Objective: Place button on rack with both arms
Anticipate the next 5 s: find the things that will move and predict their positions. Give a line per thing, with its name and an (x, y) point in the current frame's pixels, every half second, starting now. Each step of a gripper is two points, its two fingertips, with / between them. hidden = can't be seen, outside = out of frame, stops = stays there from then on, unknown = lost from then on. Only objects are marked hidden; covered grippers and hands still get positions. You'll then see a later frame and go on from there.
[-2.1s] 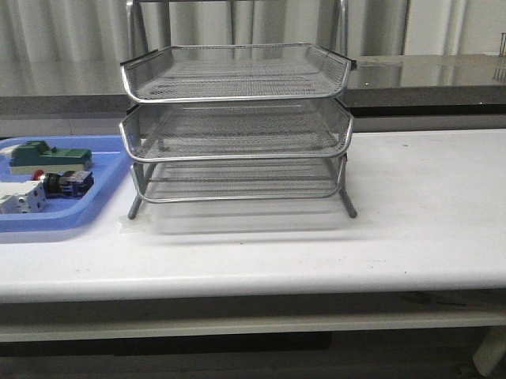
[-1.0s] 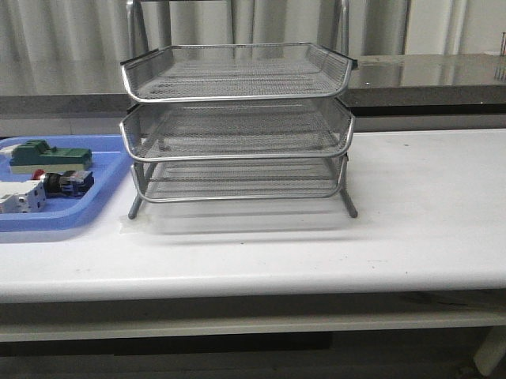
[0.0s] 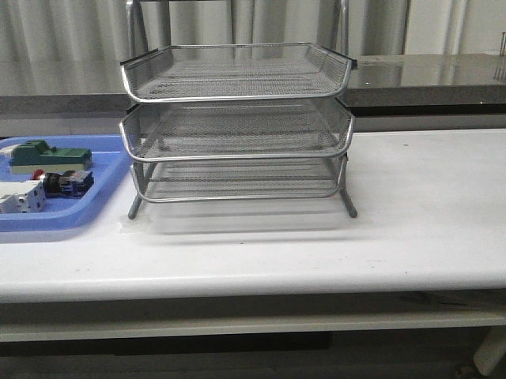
silver mesh sliding tray: (236, 130) (236, 130) (236, 130) (235, 130) (234, 130) (233, 129) (232, 139) (236, 155) stops
robot's right gripper: outside (444, 104)/(483, 127) (373, 117)/(405, 136) (326, 131)/(353, 149) (311, 137)/(335, 155) (319, 144)/(331, 152) (333, 166)/(346, 174) (360, 193)/(375, 203) (364, 173)/(400, 191) (411, 93)/(450, 108) outside

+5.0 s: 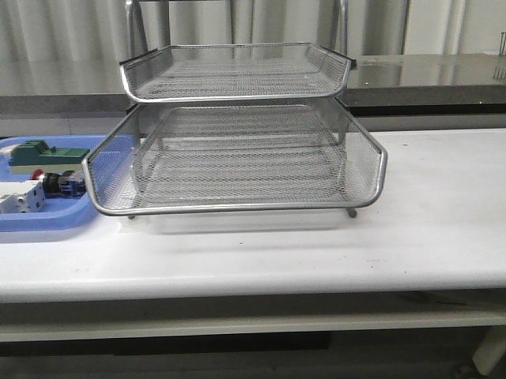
robot's left gripper: outside outside outside outside outside outside outside outside outside (5, 60)/(34, 76) (41, 122)/(58, 140)

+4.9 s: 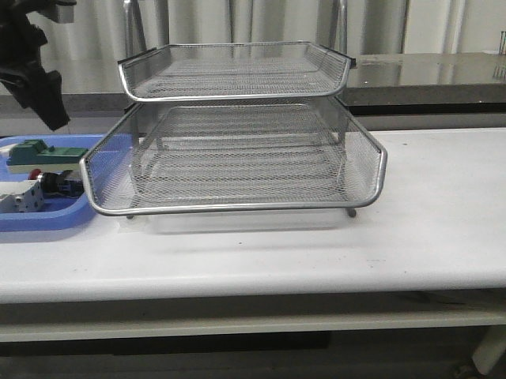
red push button switch: (63, 183) (63, 183) (63, 183) (63, 183) (63, 180) (61, 171) (50, 109) (37, 49) (51, 14) (155, 66) (237, 112)
robot's left gripper: (38, 110)/(57, 127) (48, 153)/(61, 172) (55, 175)/(67, 196) (58, 183)/(70, 203) (63, 187)/(70, 200) (65, 176)/(70, 184) (56, 125)/(65, 132) (34, 47)/(47, 54) (53, 18)/(65, 25) (179, 17)/(189, 24) (247, 132)/(256, 142)

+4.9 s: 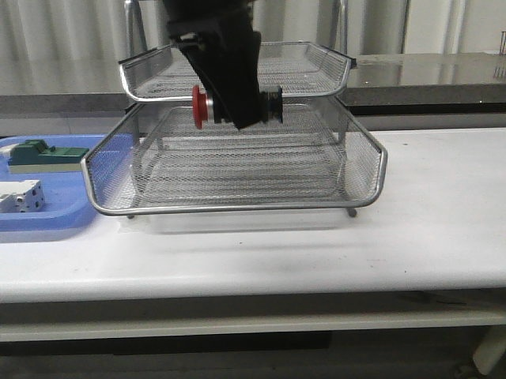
red push button switch: (237, 107) (237, 132) (237, 157) (237, 162) stops
robot's left gripper: (243, 114)/(252, 124) (248, 151)/(258, 162) (245, 148)/(260, 167) (247, 126)/(268, 145) (151, 34)/(178, 42) outside outside outside outside outside outside

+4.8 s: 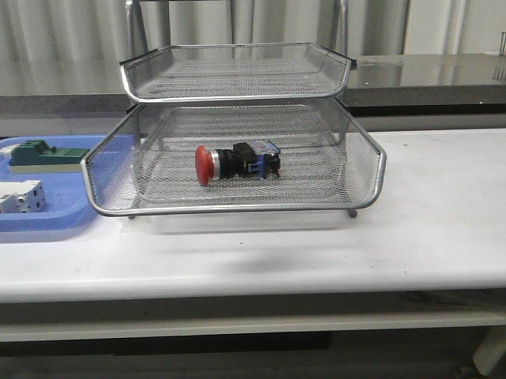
red push button switch: (237, 162) (237, 162) (237, 162) (237, 162) (238, 162) (241, 155) (242, 129) stops
silver mesh sliding tray: (235, 156) (235, 156) (235, 156) (235, 156) (235, 156) (236, 151) (236, 130) stops
robot's right gripper: outside outside (496, 166)/(496, 166) (321, 274)/(321, 274) (265, 257)/(265, 257) (255, 251)/(255, 251) (281, 181)/(281, 181) (299, 183)/(299, 183) (357, 122)/(357, 122) outside outside

